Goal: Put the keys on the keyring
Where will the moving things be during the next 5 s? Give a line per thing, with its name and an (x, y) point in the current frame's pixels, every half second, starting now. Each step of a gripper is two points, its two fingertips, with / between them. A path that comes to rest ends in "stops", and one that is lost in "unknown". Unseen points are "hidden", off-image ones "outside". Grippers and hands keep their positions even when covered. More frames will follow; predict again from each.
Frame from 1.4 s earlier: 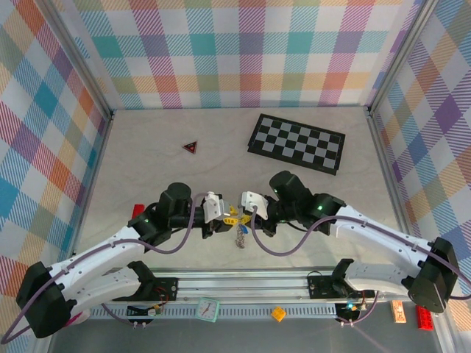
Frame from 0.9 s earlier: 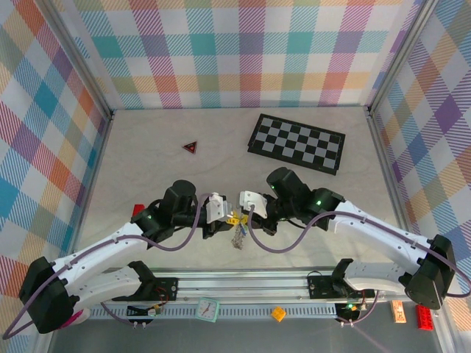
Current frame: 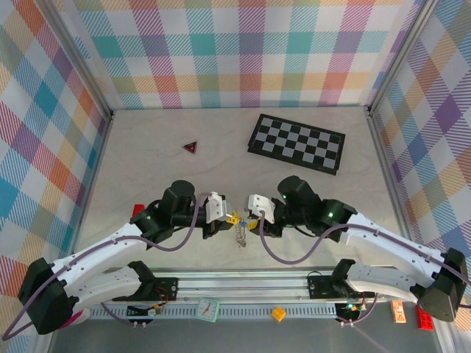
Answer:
large metal keyring plate with small rings: (241, 229) (240, 231) (240, 230) (240, 230) (237, 227) (225, 223) (213, 219) (208, 219) (223, 225) (228, 227) (227, 227)
key with blue tag: (243, 223) (244, 224) (244, 224) (244, 223) (240, 219) (228, 212) (216, 205) (219, 202) hidden (263, 223) (264, 223)
key with green tag: hidden hidden hidden hidden (245, 221) hidden hidden hidden (245, 233) stops
robot's left gripper: (239, 220)/(239, 220) (240, 220)/(240, 220) (240, 219)/(240, 219) (240, 219)/(240, 219) (239, 220)/(239, 220) (238, 214)/(240, 222) (199, 180)/(210, 188) (148, 176)/(167, 176) (146, 181)/(164, 180) (143, 180)/(162, 178) (143, 179)/(160, 177)
robot's right gripper: (247, 226)/(248, 219) (248, 229)/(250, 221) (243, 231)/(244, 223) (241, 225)/(242, 223) (247, 221)/(248, 220) (249, 216)/(249, 216) (233, 210)/(233, 210) (219, 206)/(219, 206) (256, 221)/(256, 221) (264, 221)/(269, 209) (309, 182)/(326, 178)

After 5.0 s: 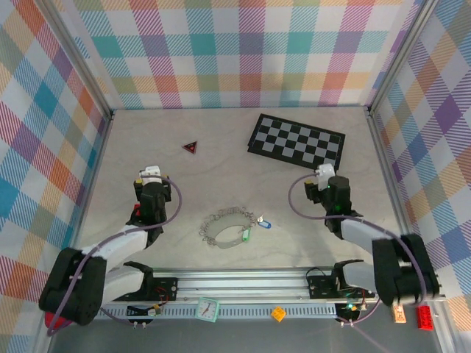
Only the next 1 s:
robot's left gripper: (143, 179)/(160, 177) (149, 178)/(163, 176) (148, 173)/(173, 170)
robot's right gripper: (309, 181)/(325, 177) (312, 172)/(327, 170) (312, 169)/(328, 168)

